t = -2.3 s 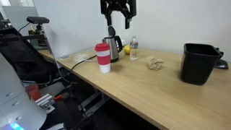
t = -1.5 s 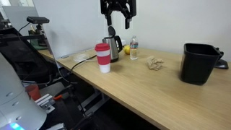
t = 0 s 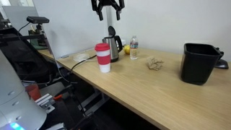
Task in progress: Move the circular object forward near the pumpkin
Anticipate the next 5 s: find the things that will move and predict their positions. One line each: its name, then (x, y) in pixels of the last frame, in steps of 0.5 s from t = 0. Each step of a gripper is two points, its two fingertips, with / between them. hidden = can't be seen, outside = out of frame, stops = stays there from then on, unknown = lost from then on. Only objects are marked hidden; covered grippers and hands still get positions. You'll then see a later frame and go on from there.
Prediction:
gripper: (118, 20)/(103, 20) (111, 17)/(96, 19) (111, 17)/(96, 19) (96, 18)/(82, 20) (90, 21)/(76, 22) (90, 20)/(76, 22) (86, 24)/(74, 26) (87, 32)/(77, 34) (84, 39)/(74, 41) (84, 39)/(75, 41) (85, 44)/(75, 46)

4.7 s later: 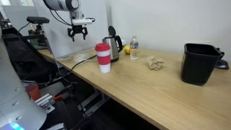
clear round plastic container: (82, 57) (82, 57) (82, 57) (82, 57) (81, 57) (81, 57) (81, 57) (82, 51) (84, 43) (88, 40) (93, 38)
gripper: (84, 40)/(74, 42) (86, 48)/(77, 51) (88, 53)/(79, 55) (88, 54)/(81, 56) (88, 55)/(82, 57) (88, 56)/(85, 57) (88, 56)/(85, 57) (90, 48)/(88, 49) (91, 39)/(88, 40) (92, 32)/(89, 33) (92, 33)/(89, 34)

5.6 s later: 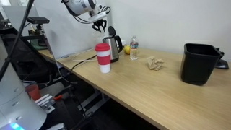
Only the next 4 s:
gripper: (104, 32)/(102, 33) (114, 33)/(111, 35) (119, 40)/(117, 41) (121, 42)/(118, 44) (121, 37)/(115, 41) (117, 32)/(110, 36) (112, 23)/(105, 28) (105, 13)/(98, 19) (99, 9)/(93, 16)

